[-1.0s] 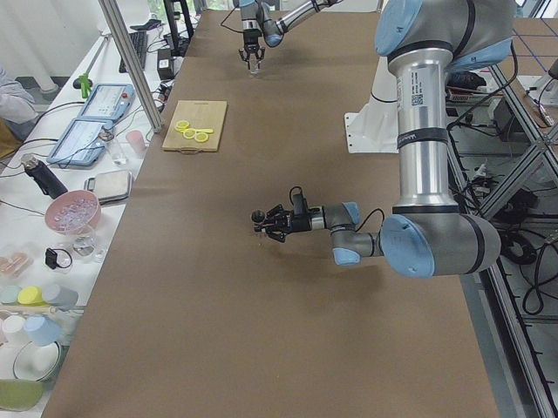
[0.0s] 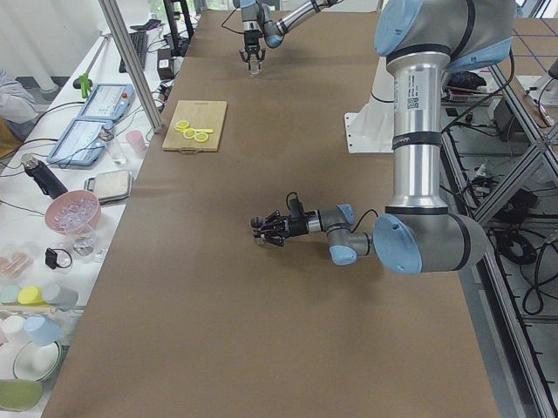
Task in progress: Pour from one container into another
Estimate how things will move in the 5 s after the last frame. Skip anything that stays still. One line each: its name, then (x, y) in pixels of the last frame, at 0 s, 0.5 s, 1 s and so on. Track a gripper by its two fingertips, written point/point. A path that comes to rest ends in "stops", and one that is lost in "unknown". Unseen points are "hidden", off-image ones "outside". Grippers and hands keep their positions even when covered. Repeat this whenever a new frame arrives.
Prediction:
robot's left gripper: (254, 235)/(254, 231) (255, 241)/(255, 226) (259, 240)/(258, 218) (261, 236)/(260, 214) (263, 226)/(262, 204) (260, 188)/(258, 169) (236, 171)/(241, 155) (205, 206)/(210, 185) (212, 256)/(206, 228) (233, 291)/(224, 261) (238, 323)/(243, 291)
robot's right gripper: (260, 71)/(252, 72) (262, 71)/(251, 72) (264, 69)/(248, 71) (262, 71)/(246, 72) (259, 73)/(242, 75) (242, 71)/(226, 68) (227, 57)/(214, 51) (231, 42)/(223, 35) (244, 29)/(238, 22) (257, 18)/(255, 10) (275, 12)/(274, 5)

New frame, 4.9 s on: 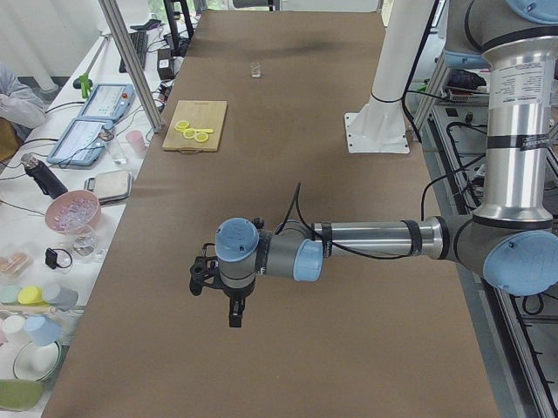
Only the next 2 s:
robot's left gripper: (237, 320)/(242, 288) (249, 346)/(256, 311) (268, 357)/(269, 321) (269, 354)/(266, 317) (268, 353)/(266, 317)

